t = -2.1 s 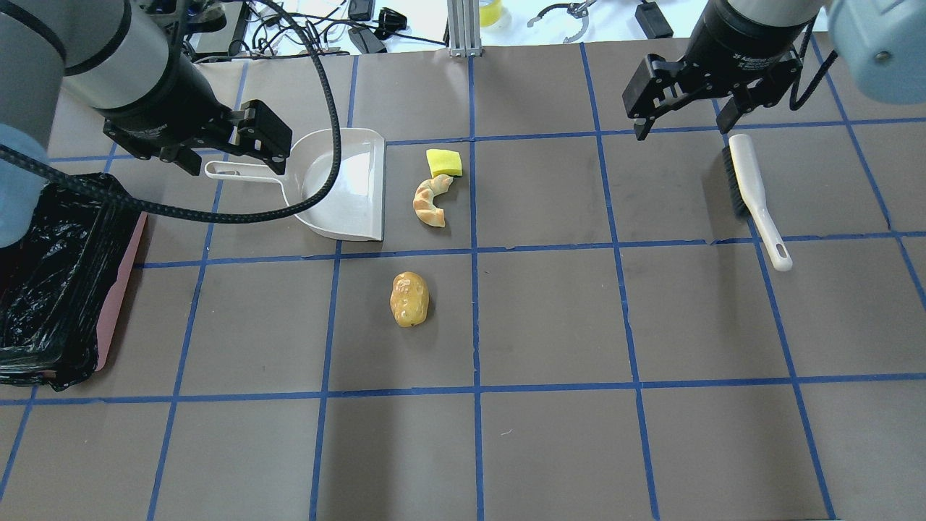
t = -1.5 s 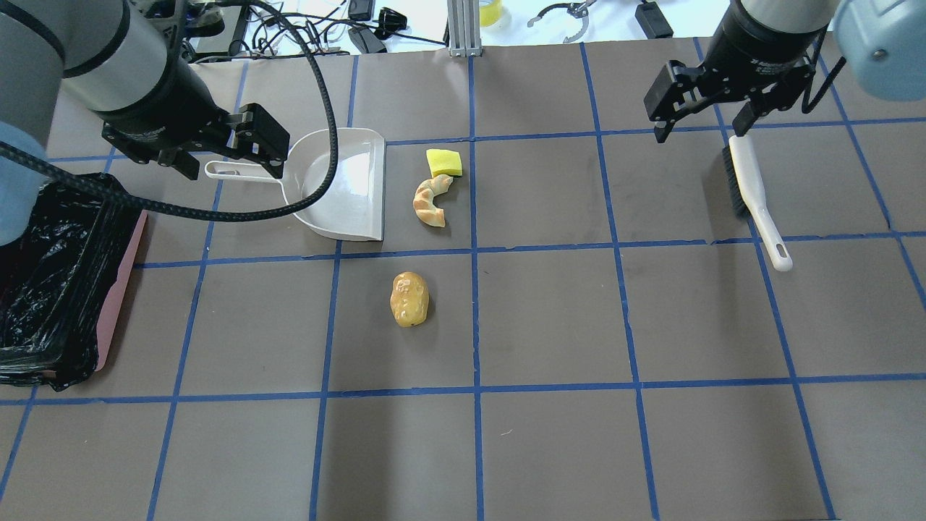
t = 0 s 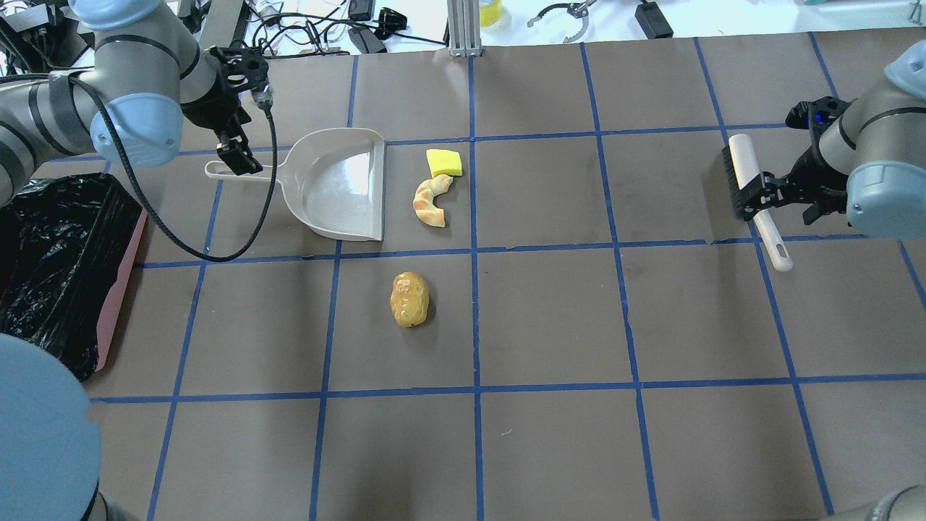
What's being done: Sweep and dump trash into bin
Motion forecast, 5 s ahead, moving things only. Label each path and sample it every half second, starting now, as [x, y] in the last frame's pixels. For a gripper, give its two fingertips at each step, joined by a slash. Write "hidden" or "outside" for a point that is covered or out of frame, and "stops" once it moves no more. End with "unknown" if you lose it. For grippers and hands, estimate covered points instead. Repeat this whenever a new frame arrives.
white hand brush: [752, 194] [752, 194] [753, 193] [759, 185] [729, 176] [649, 167] [569, 158] [521, 164] [491, 178] [459, 190] [422, 196]
robot's left gripper: [251, 130]/[268, 173] [249, 125]/[244, 170] [259, 145]/[252, 186] [261, 152]/[257, 192] [263, 166]/[260, 193] stops
robot's right gripper: [746, 216]/[801, 220] [741, 235]/[791, 238] [749, 241]/[779, 243] [760, 239]/[776, 240] [751, 221]/[767, 221] [654, 206]/[671, 206] [561, 200]/[577, 202] [508, 213]/[523, 214] [476, 228]/[491, 228] [449, 235]/[464, 237] [405, 237]/[420, 239]

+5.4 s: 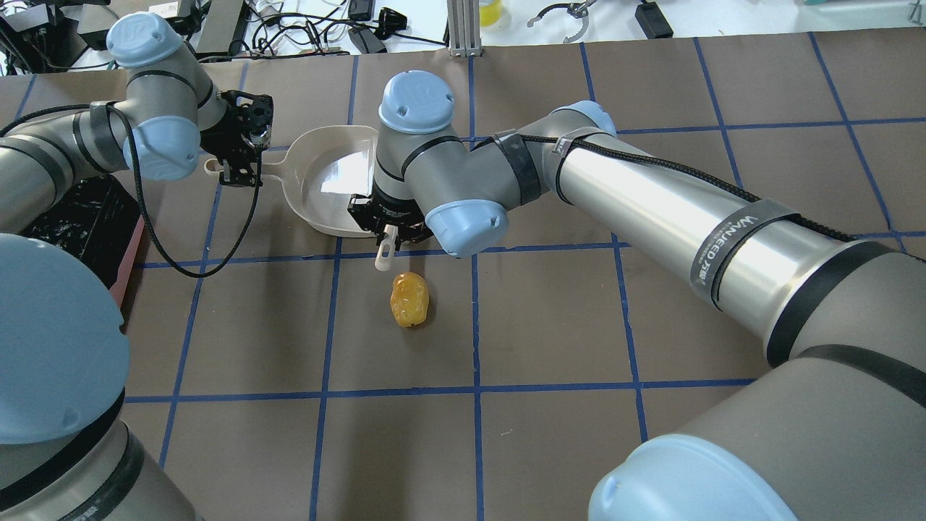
white dustpan: [327, 179] [327, 179] [326, 180] [305, 188] [302, 258] [307, 286] [307, 307] [307, 308] [307, 308] [297, 295] [248, 272]
white hand brush: [394, 200] [359, 201] [353, 190] [389, 169] [474, 230] [474, 272] [434, 309] [400, 308] [362, 305] [362, 288] [402, 239]
yellow sponge piece: hidden [318, 188] hidden [294, 208] [293, 272] [298, 300] [299, 321] [299, 323] [289, 329] [282, 314] [236, 291]
croissant: hidden hidden hidden [337, 226] [335, 301] [340, 331] [341, 352] [341, 353] [339, 355] [327, 341] [283, 314]
yellow-brown potato: [409, 300] [409, 300] [409, 300] [409, 300] [409, 300] [409, 299] [407, 298] [377, 296] [310, 287] [294, 277] [241, 257]
robot's left gripper: [262, 171]/[261, 186] [262, 171]/[261, 186] [262, 171]/[260, 186] [235, 185]/[233, 200] [231, 240]/[228, 257] [236, 296]/[232, 315] [236, 301]/[234, 319] [237, 300]/[234, 318] [237, 300]/[235, 318] [234, 293]/[231, 311] [186, 276]/[184, 294]
robot's right gripper: [381, 242]/[396, 246] [343, 243]/[358, 248] [336, 231]/[351, 236] [398, 210]/[415, 214] [468, 280]/[487, 281] [467, 333]/[485, 335] [427, 344]/[443, 346] [385, 340]/[402, 343] [327, 340]/[344, 345] [330, 329]/[347, 333] [392, 275]/[409, 278]

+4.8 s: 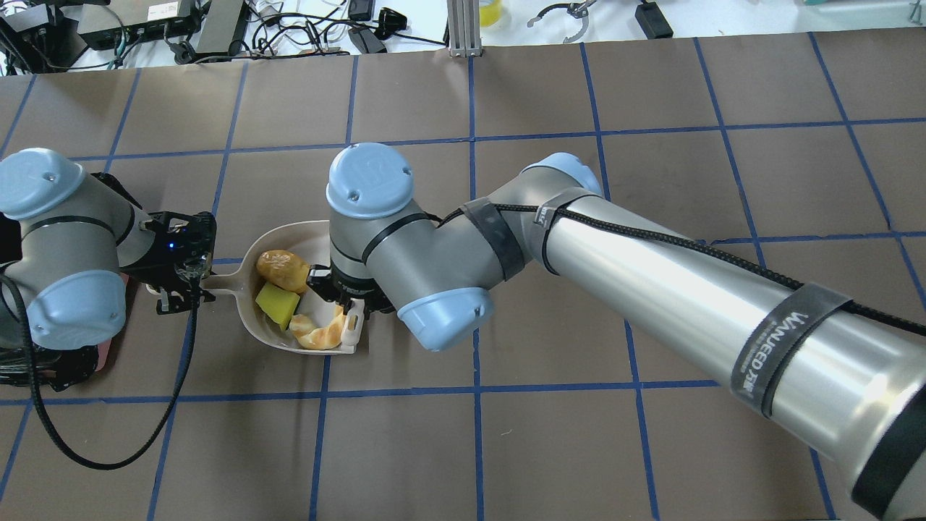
white dustpan: [291, 287] [182, 247] [67, 235] hidden hidden hidden [3, 136] [40, 119] [201, 119] [278, 138] [311, 163]
white hand brush: [362, 276] [468, 191] [595, 146] [682, 135] [712, 150] [742, 164] [751, 180] [751, 185] [749, 189] [748, 193] [747, 197]
yellow sponge piece: [278, 304] [172, 268] hidden hidden hidden [62, 233] [82, 232] stops
croissant: [320, 331] [222, 287] [98, 279] [25, 293] [24, 312] [23, 330] [23, 334] [23, 334] [23, 334] hidden hidden
yellow-brown potato: [284, 271] [176, 233] [63, 222] [17, 223] [47, 224] [77, 225] [94, 220] stops
robot's left gripper: [211, 280]/[209, 299] [115, 258]/[113, 277] outside outside outside outside outside outside [131, 100]/[132, 120] [224, 130]/[223, 147] [251, 148]/[248, 164]
robot's right gripper: [364, 297]/[381, 301] [472, 231]/[489, 233] [627, 183]/[645, 182] [718, 176]/[735, 176] [752, 199]/[768, 200] [759, 215]/[775, 215] [760, 226]/[776, 226] [758, 232]/[774, 232] stops

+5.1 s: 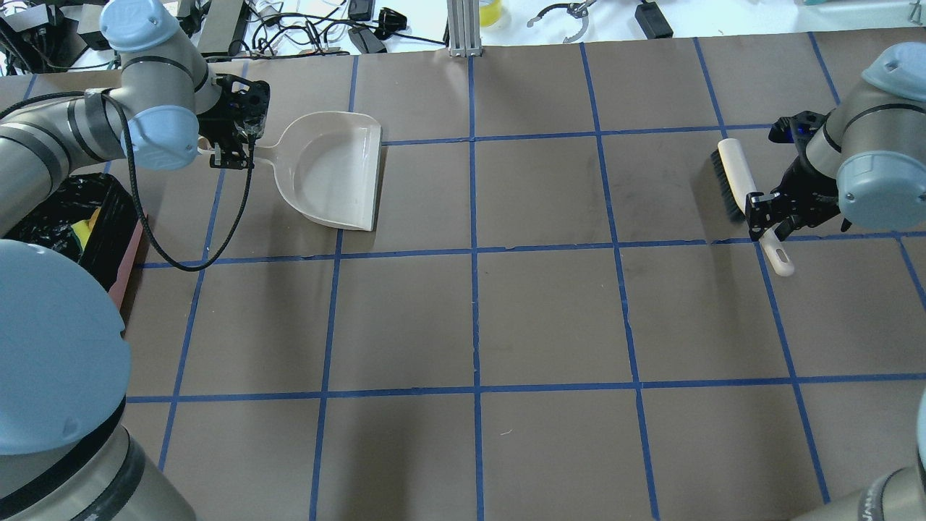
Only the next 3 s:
white dustpan: [318, 168] [324, 175] [330, 182] stops
robot's left gripper: [253, 150]/[251, 166] [264, 164]/[261, 179] [268, 170]/[265, 186] [273, 141]/[272, 180] [237, 170]/[257, 215] [190, 200]/[247, 228] [194, 193]/[271, 187]
robot's right gripper: [752, 237]/[775, 237] [752, 228]/[785, 228] [756, 193]/[815, 193] [709, 149]/[775, 149] [666, 149]/[742, 145] [661, 152]/[740, 146] [637, 136]/[716, 129]

